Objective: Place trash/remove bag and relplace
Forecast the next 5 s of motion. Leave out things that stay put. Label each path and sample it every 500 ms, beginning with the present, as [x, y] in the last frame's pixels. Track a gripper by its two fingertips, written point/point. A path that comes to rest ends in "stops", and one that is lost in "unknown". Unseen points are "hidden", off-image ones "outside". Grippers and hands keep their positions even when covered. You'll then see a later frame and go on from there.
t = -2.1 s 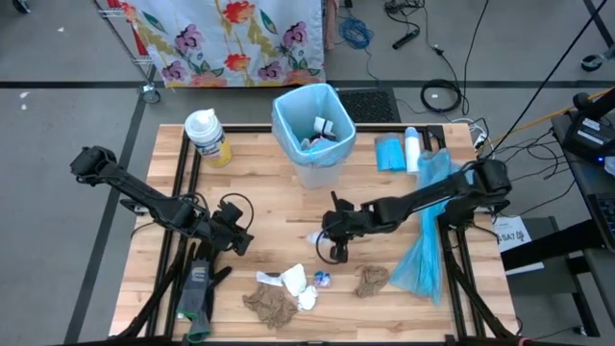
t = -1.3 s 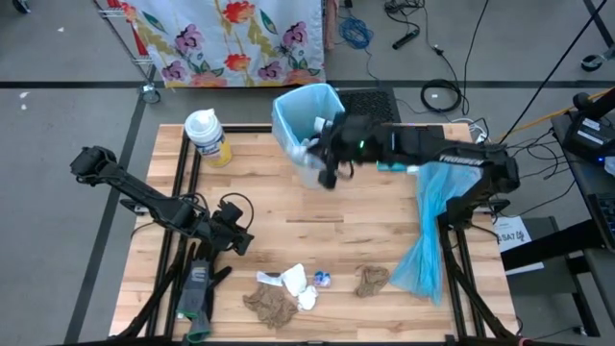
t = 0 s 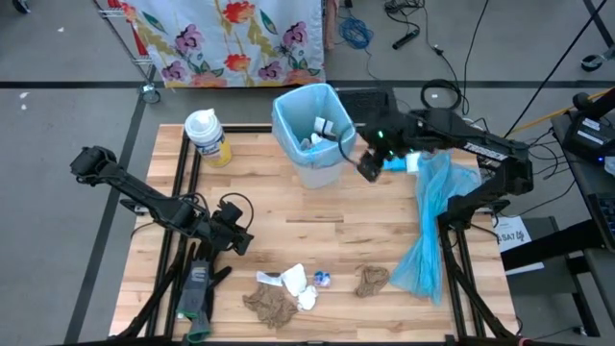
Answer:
small brown crumpled paper: [371, 281] [371, 281] [371, 281] [369, 275] [366, 250] [364, 201] [347, 146] [321, 115] [316, 121] [320, 126] [320, 126]
robot's left gripper: [247, 232]/[254, 238] [248, 231]/[254, 237] [247, 231]/[254, 237] [248, 232]/[254, 238] [249, 232]/[255, 238] [248, 232]/[254, 238] [249, 232]/[255, 238] [248, 232]/[255, 238] [248, 232]/[255, 238] [249, 232]/[255, 238] [258, 242]/[263, 249]
robot's right gripper: [360, 159]/[368, 148] [369, 228]/[375, 217] [377, 273]/[379, 261] [375, 272]/[376, 270] [368, 251]/[368, 251] [379, 201]/[379, 201] [361, 142]/[361, 142] [328, 107]/[329, 107] [314, 114]/[320, 107] [348, 124]/[355, 116] [353, 193]/[358, 185]

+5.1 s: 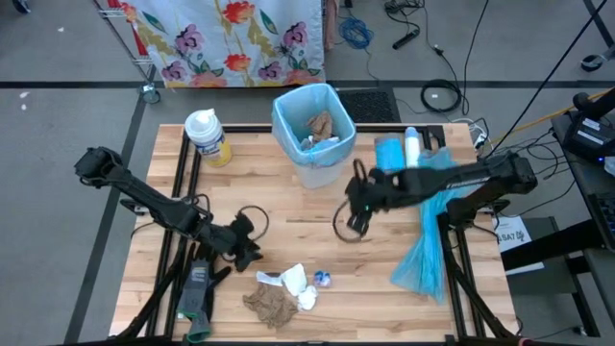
white paper strip: [269, 279] [269, 279] [273, 265] [278, 248] [281, 203] [289, 162] [301, 135] stops
robot's left gripper: [260, 250]/[263, 258] [261, 266]/[259, 277] [270, 271]/[267, 279] [268, 258]/[268, 258] [276, 204]/[276, 204] [292, 137]/[292, 137] [303, 113]/[306, 117] [283, 165]/[286, 172] [274, 235]/[279, 240] [268, 261]/[273, 264] [266, 260]/[271, 263]
robot's right gripper: [350, 207]/[354, 199] [354, 246]/[359, 239] [359, 252]/[363, 245] [357, 247]/[362, 239] [346, 236]/[351, 229] [340, 234]/[345, 227] [341, 237]/[346, 230] [343, 249]/[347, 241] [338, 267]/[340, 258] [333, 277]/[333, 268] [320, 285]/[320, 276]

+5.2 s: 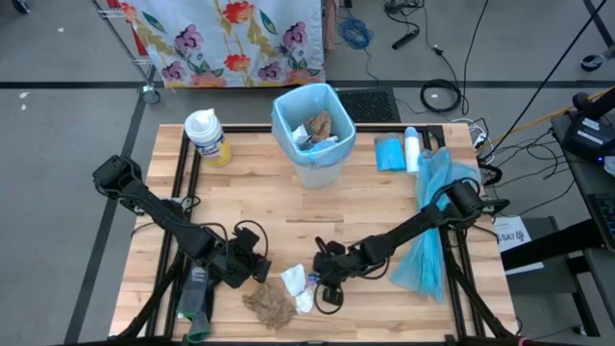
small blue and pink wrapper: [315, 279] [331, 254] [331, 220] [319, 185] [307, 151] [302, 137] stops
large brown crumpled paper: [271, 305] [271, 305] [271, 305] [271, 305] [271, 305] [271, 305] [271, 305] [272, 305] [273, 305] [275, 302] [265, 289]
white tissue ball: [305, 301] [305, 301] [305, 301] [305, 301] [305, 301] [305, 301] [305, 301] [305, 301] [305, 301] [307, 295] [311, 289]
robot's left gripper: [266, 260]/[271, 264] [258, 262]/[262, 267] [263, 256]/[266, 262] [271, 254]/[274, 259] [273, 254]/[276, 259] [270, 260]/[273, 266] [259, 280]/[259, 288] [263, 301]/[261, 305] [267, 289]/[264, 301] [268, 290]/[265, 303] [258, 290]/[258, 290]
robot's right gripper: [319, 282]/[320, 278] [338, 255]/[338, 255] [337, 215]/[337, 215] [328, 129]/[329, 128] [316, 116]/[322, 109] [358, 153]/[365, 143] [367, 225]/[373, 216] [360, 265]/[365, 259] [358, 265]/[362, 259] [357, 262]/[362, 256] [360, 260]/[365, 254]

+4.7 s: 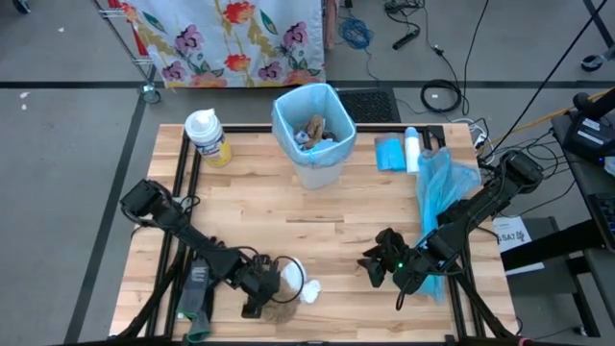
large brown crumpled paper: [276, 301] [258, 281] [273, 214] [296, 147] [307, 128] stops
robot's left gripper: [267, 294]/[266, 296] [250, 278]/[250, 279] [254, 226]/[254, 226] [283, 141]/[283, 141] [295, 112]/[300, 114] [300, 142]/[305, 150] [297, 207]/[300, 217] [302, 244]/[302, 254] [308, 266]/[305, 275] [305, 268]/[301, 274] [297, 269]/[297, 270]
robot's right gripper: [358, 261]/[363, 255] [362, 259]/[368, 252] [358, 253]/[362, 247] [353, 250]/[355, 244] [352, 246]/[352, 240] stops

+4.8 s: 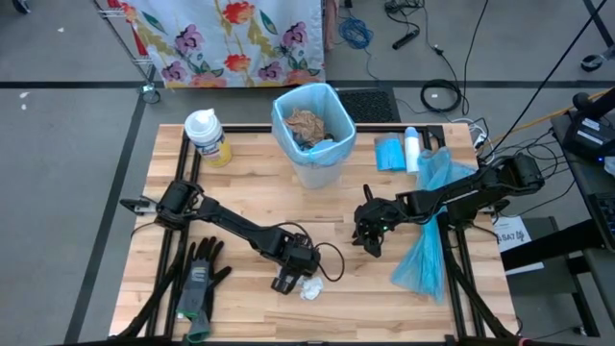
white folded napkin: [294, 273] [296, 268] [292, 215] [298, 170] [303, 135] stops
white tissue ball: [311, 288] [311, 288] [311, 288] [311, 288] [311, 288] [311, 288] [311, 288] [311, 288] hidden hidden [300, 211]
robot's left gripper: [299, 271]/[299, 271] [292, 260]/[292, 260] [286, 205]/[286, 205] [297, 114]/[297, 114] [305, 101]/[311, 104] [285, 131]/[294, 138] [281, 204]/[287, 214] [310, 264]/[311, 276] [314, 285]/[314, 297] [306, 281]/[306, 281] [300, 244]/[300, 244]
robot's right gripper: [352, 244]/[352, 238] [351, 243]/[351, 237] [350, 243]/[350, 237] [350, 242]/[350, 236] [351, 242]/[351, 237] [353, 243]/[354, 237] [354, 242]/[354, 237] [353, 242]/[354, 236] [354, 244]/[355, 239] [358, 258]/[359, 253] [360, 248]/[361, 243]

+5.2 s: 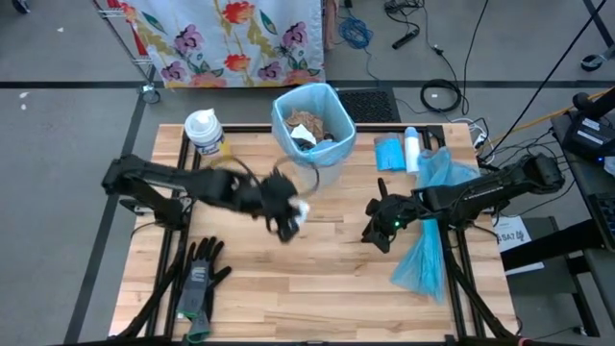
large brown crumpled paper: [305, 126] [305, 126] [305, 126] [305, 126] [305, 126] [305, 126] [305, 126] [304, 127] [303, 136] [303, 151] [303, 158]
white folded napkin: [303, 135] [303, 135] [303, 135] [303, 137] [303, 138] [303, 138] [303, 138] [300, 141] [297, 151] [295, 167] [294, 175]
white tissue ball: [300, 211] [305, 147] [311, 110] [317, 123] [320, 133] [320, 133] [320, 133] [319, 136] [318, 147] [318, 163] [317, 172]
trash bin with blue liner: [314, 135] [314, 135] [314, 135] [314, 135] [314, 135] [314, 135] [314, 135] [313, 136] [312, 145] [312, 161] [310, 168]
robot's left gripper: [300, 214]/[300, 214] [307, 126]/[307, 127] [305, 106]/[310, 109] [300, 105]/[308, 110] [267, 104]/[271, 108] [268, 143]/[268, 143] [274, 159]/[274, 159] [290, 160]/[290, 160] [289, 170]/[289, 170] [285, 186]/[285, 186] [271, 193]/[271, 193]
robot's right gripper: [361, 241]/[362, 236] [357, 221]/[358, 216] [356, 213]/[358, 208] [354, 205]/[356, 201] [352, 186]/[355, 183] [357, 166]/[357, 166] [349, 137]/[349, 137] [339, 141]/[339, 141] [339, 159]/[339, 159] [337, 181]/[337, 181] [362, 181]/[362, 181]

